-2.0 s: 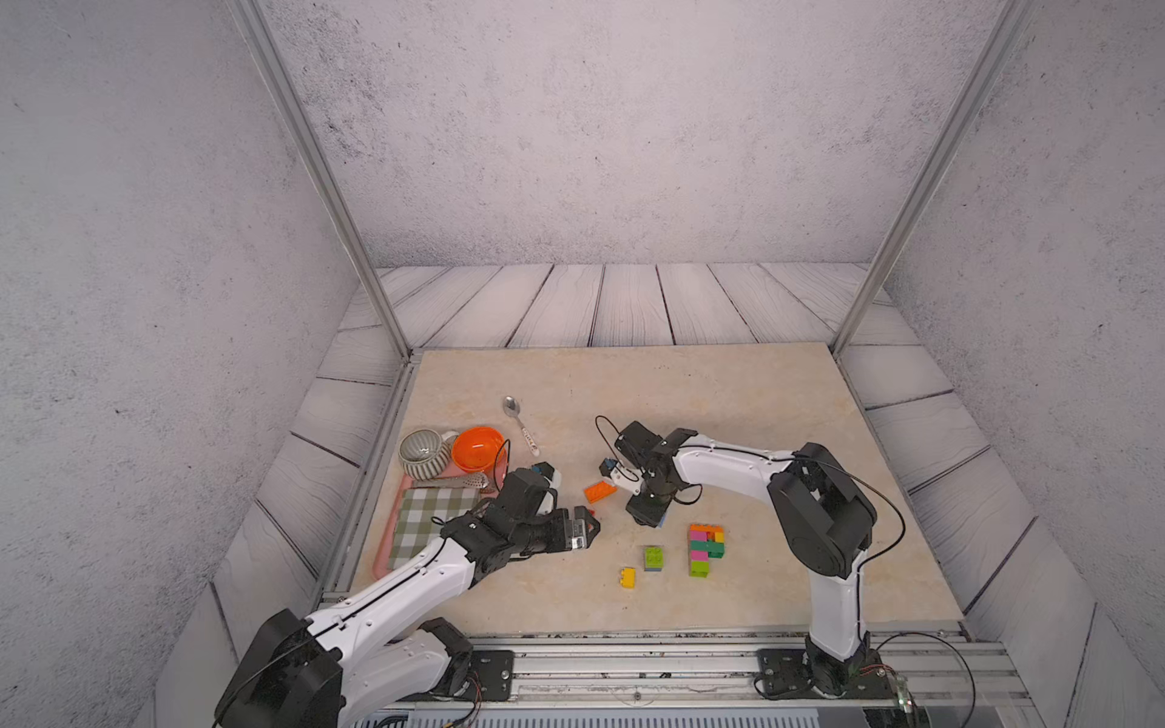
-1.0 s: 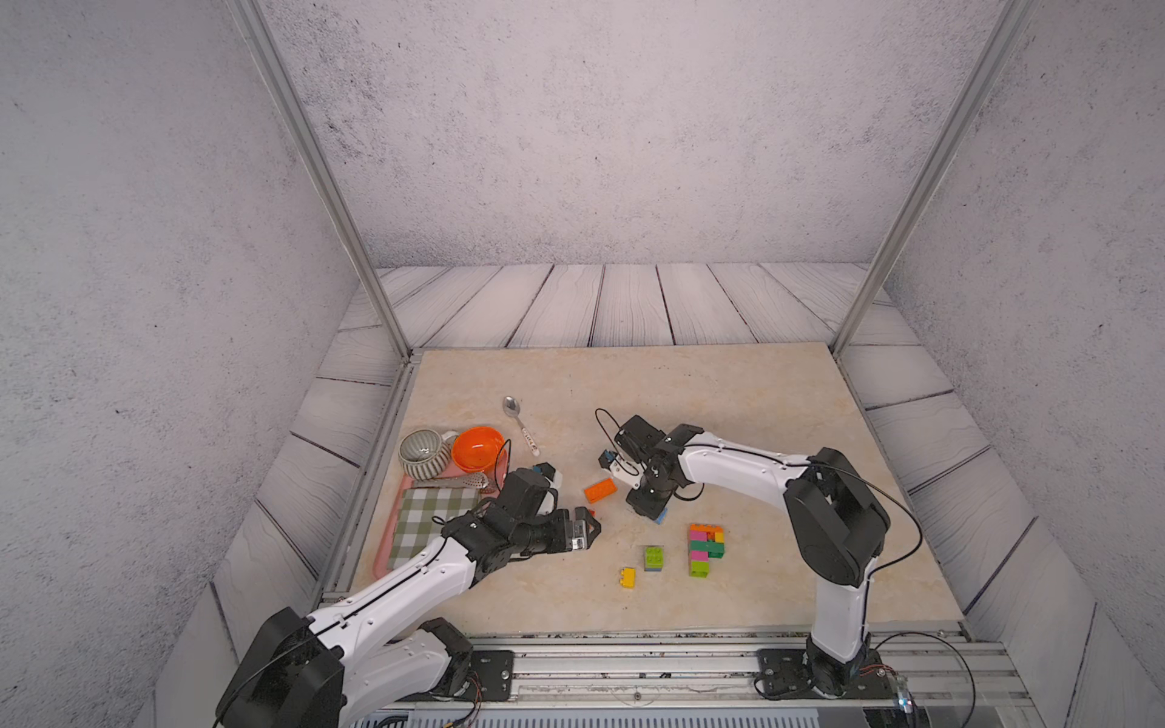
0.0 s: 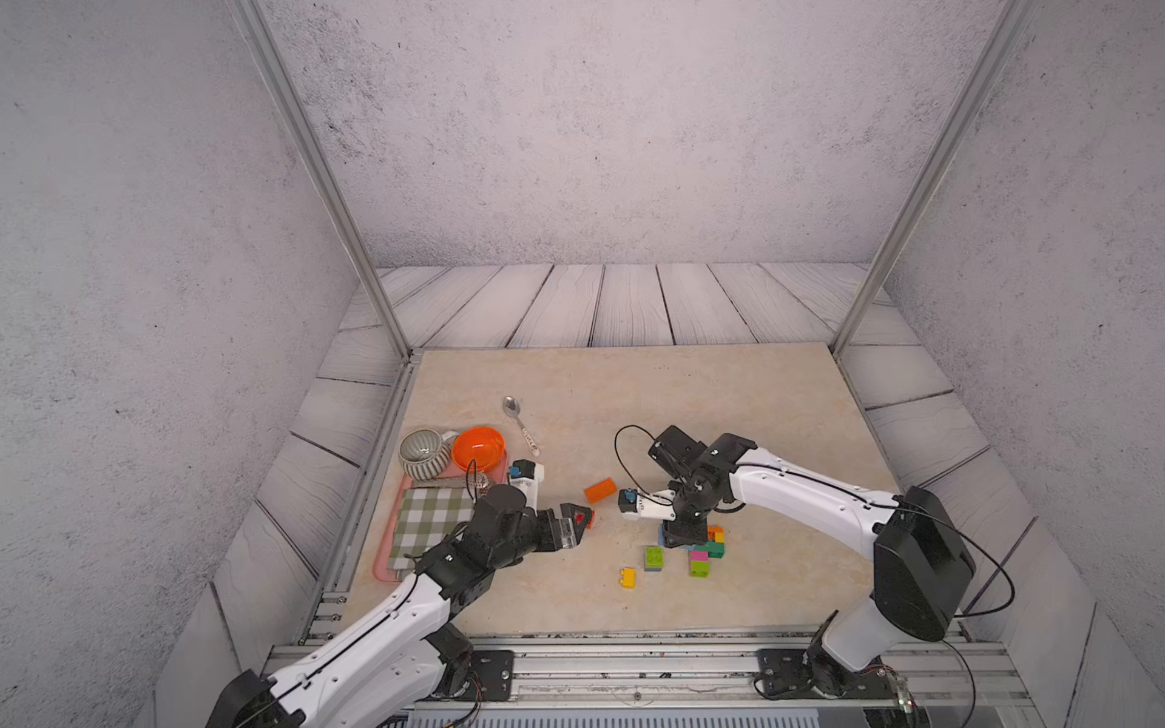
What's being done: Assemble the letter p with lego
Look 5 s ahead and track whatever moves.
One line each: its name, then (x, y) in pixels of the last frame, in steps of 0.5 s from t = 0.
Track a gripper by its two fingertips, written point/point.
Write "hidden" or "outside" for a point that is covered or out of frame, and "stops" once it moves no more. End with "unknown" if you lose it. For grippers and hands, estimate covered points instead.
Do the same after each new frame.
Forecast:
blue lego brick: (679, 535) (673, 544) (666, 553) (663, 553) hidden hidden hidden hidden hidden hidden hidden
robot's right gripper: (667, 545)/(668, 529) (656, 563)/(653, 546) (657, 562)/(655, 546) (655, 558)/(656, 542) (648, 557)/(651, 540) (653, 567)/(656, 550) stops

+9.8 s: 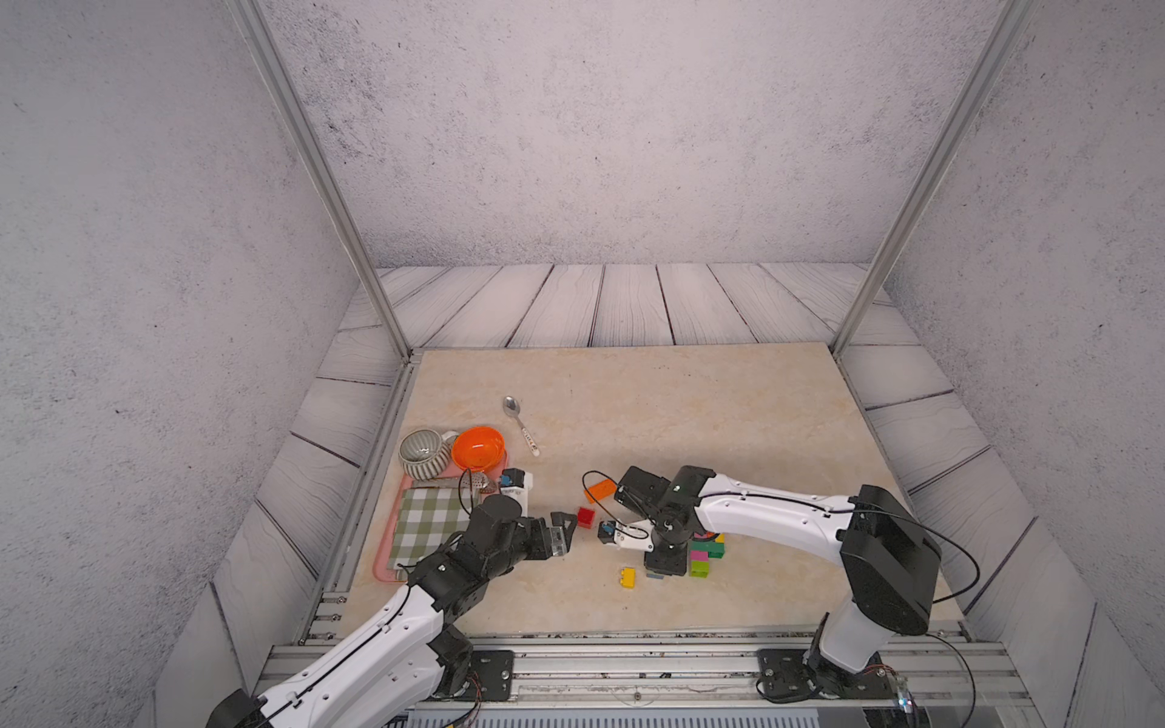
red lego brick: (584, 517) (584, 517) hidden hidden hidden (613, 499) (635, 486) stops
robot's left gripper: (534, 521)/(574, 519) (534, 523)/(575, 521) (543, 519)/(586, 519) (567, 511)/(602, 519) (576, 513)/(589, 517) (610, 495)/(620, 490) (639, 483)/(639, 471) stops
robot's right gripper: (657, 571)/(659, 554) (658, 586)/(663, 535) (653, 531)/(683, 489) (689, 504)/(730, 488) (684, 513)/(713, 502) (664, 511)/(690, 494) (656, 506)/(670, 484) (640, 493)/(649, 476) (635, 489)/(640, 478) stops

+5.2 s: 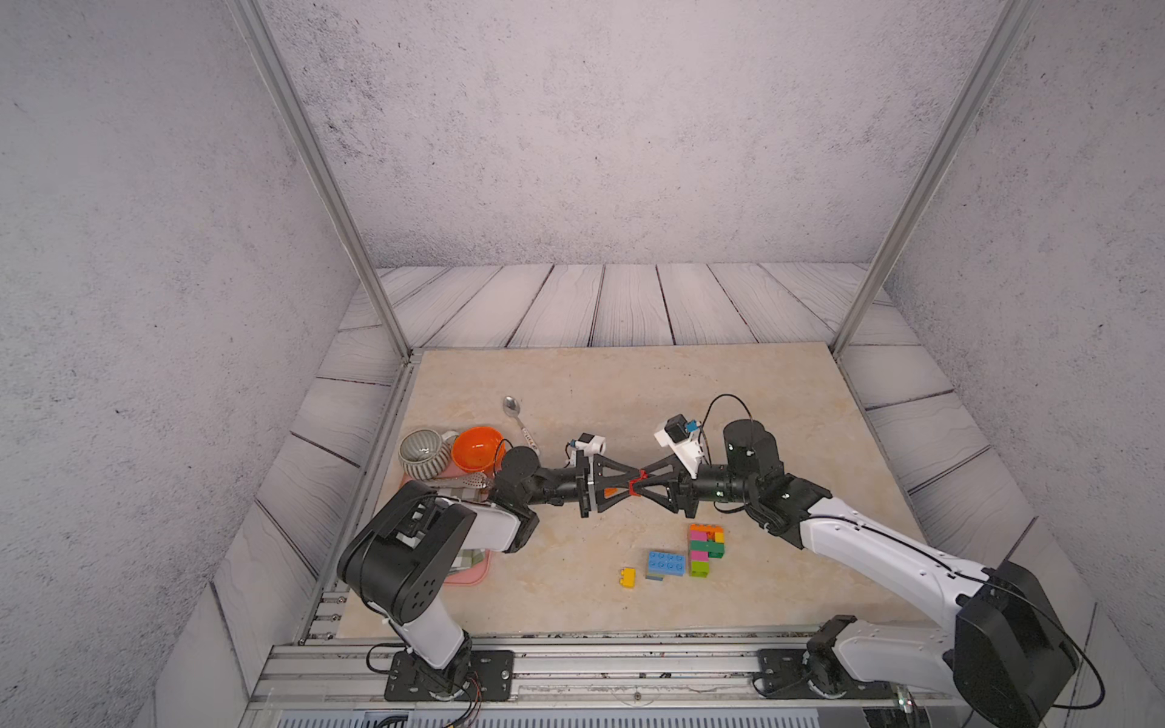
red lego brick: (635, 480) (634, 484) (644, 500) (661, 524) hidden hidden hidden hidden hidden hidden hidden
robot's left gripper: (639, 484)/(638, 472) (638, 487)/(638, 474) (604, 489)/(619, 463) (546, 524)/(579, 510) (517, 508)/(554, 500) stops
robot's right gripper: (633, 488)/(639, 475) (633, 490)/(638, 478) (641, 491)/(650, 481) (658, 531)/(662, 514) (655, 559)/(654, 542) (656, 564)/(656, 547) stops

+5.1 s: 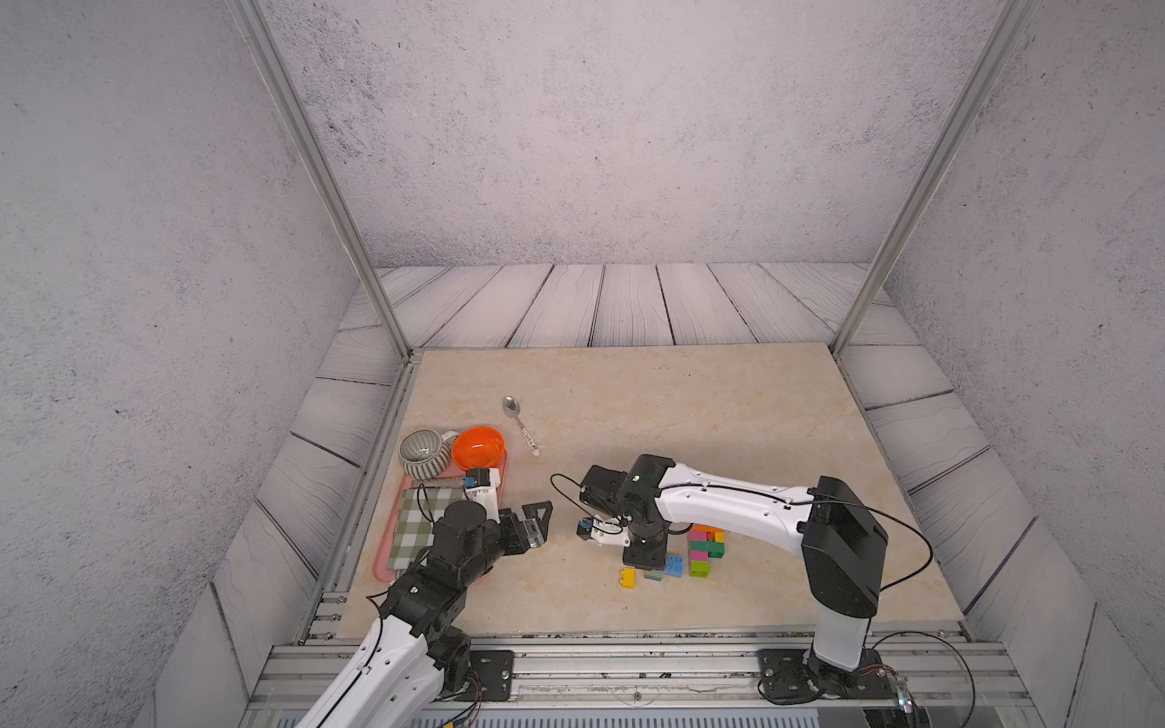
yellow lego brick: (626, 577) (626, 577) (626, 577) (626, 577) (626, 577) (626, 577) hidden hidden hidden (639, 509) (643, 513)
robot's left gripper: (511, 512)/(550, 505) (513, 514)/(551, 508) (546, 554)/(587, 548) (582, 583)/(614, 542) (610, 590)/(633, 551) (621, 594)/(635, 569) (626, 588)/(635, 574) (582, 509)/(598, 505) (620, 503)/(634, 514) (631, 508)/(643, 522) (636, 512)/(647, 526)
robot's right gripper: (646, 567)/(649, 544) (633, 568)/(645, 517) (653, 508)/(693, 479) (676, 501)/(720, 481) (679, 495)/(724, 477) (677, 494)/(719, 478) (675, 495)/(718, 479) (667, 506)/(706, 491) (642, 493)/(664, 491) (641, 503)/(654, 503) (634, 514)/(646, 514)

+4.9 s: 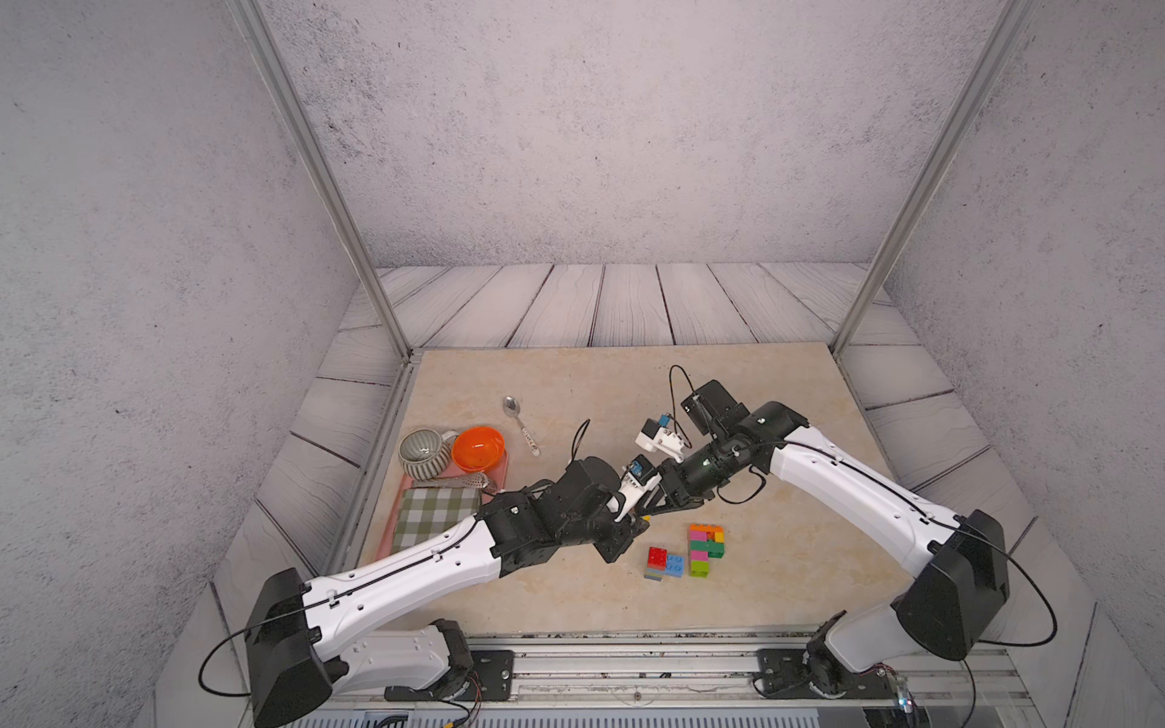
yellow lego brick: (643, 513) (644, 513) (647, 511) (657, 510) (675, 511) hidden hidden hidden hidden hidden hidden
robot's left gripper: (634, 511)/(646, 526) (639, 511)/(650, 526) (641, 509)/(653, 523) (641, 506)/(655, 522) (617, 513)/(652, 541) (628, 547)/(658, 561) stops
robot's right gripper: (637, 512)/(648, 512) (635, 517)/(642, 517) (637, 514)/(648, 514) (642, 512)/(648, 511) (686, 509)/(694, 507) (713, 524)/(722, 525) (706, 531)/(716, 533) (696, 539)/(705, 541) (684, 550)/(693, 552) (680, 558)/(690, 561) (678, 560)/(688, 564)

